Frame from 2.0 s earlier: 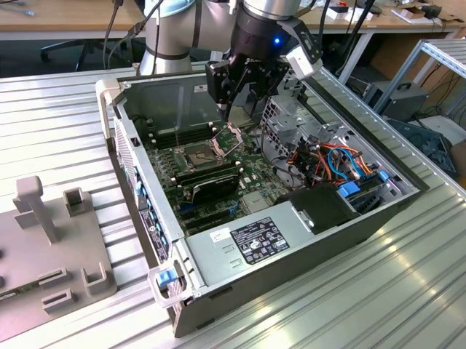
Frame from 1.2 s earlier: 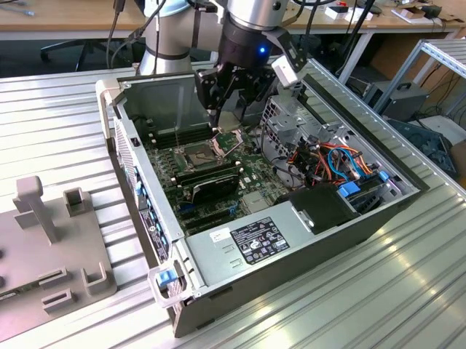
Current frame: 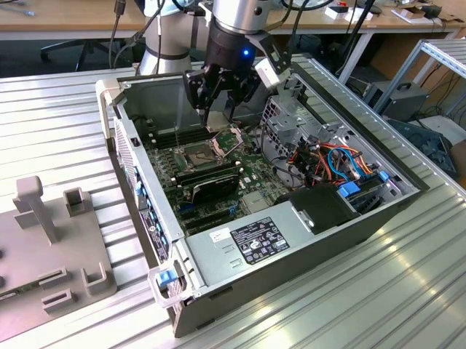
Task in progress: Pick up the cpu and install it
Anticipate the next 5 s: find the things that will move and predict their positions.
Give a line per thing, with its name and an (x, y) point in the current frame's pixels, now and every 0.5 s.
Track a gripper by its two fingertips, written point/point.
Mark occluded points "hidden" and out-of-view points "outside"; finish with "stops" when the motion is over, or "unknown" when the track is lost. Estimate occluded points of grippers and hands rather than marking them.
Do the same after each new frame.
square silver CPU: (217, 121) (215, 123) (211, 123) (209, 124) (208, 125) stops
gripper: (227, 119)/(205, 123) (223, 121)/(202, 125) (219, 120)/(198, 123) (217, 122)/(197, 125) (217, 122)/(196, 126) (215, 124)/(195, 128) stops

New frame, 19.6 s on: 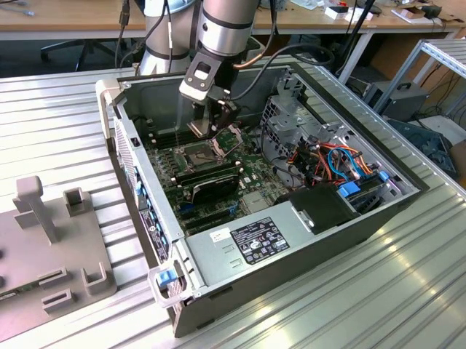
square silver CPU: (202, 128) (202, 128) (202, 128) (202, 128) (202, 131) (202, 133) (202, 134) (202, 134) (201, 136) (201, 139) (201, 141)
gripper: (212, 134)/(199, 120) (211, 135)/(200, 120) (210, 135)/(201, 120) (210, 136)/(201, 121) (210, 139)/(201, 124) (210, 141)/(200, 126) (210, 141)/(200, 126) (210, 142)/(200, 127) (209, 144)/(200, 130) stops

